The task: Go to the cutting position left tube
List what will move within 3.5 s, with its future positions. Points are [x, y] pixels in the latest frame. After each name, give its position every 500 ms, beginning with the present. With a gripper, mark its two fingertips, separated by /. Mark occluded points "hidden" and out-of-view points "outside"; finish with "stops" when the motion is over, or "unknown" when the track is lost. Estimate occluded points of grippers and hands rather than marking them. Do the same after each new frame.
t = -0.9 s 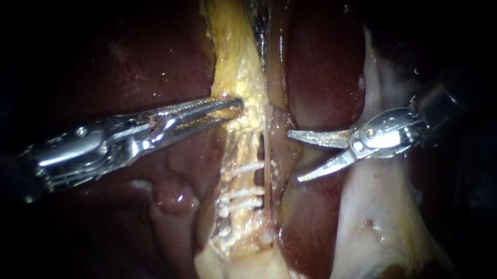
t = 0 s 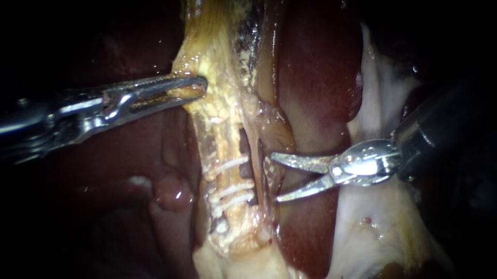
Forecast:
yellowish duct with white clips: [221, 143] [217, 144] [212, 145] stops
left gripper: [206, 80]/[203, 94] [200, 82]/[197, 96] [196, 86]/[193, 102] stops
right gripper: [271, 156]/[276, 199] [246, 166]/[251, 204] [233, 163]/[240, 198] [234, 169]/[237, 203] [234, 175]/[234, 208] [230, 180]/[227, 212] [222, 183]/[216, 216] [217, 185]/[210, 219]

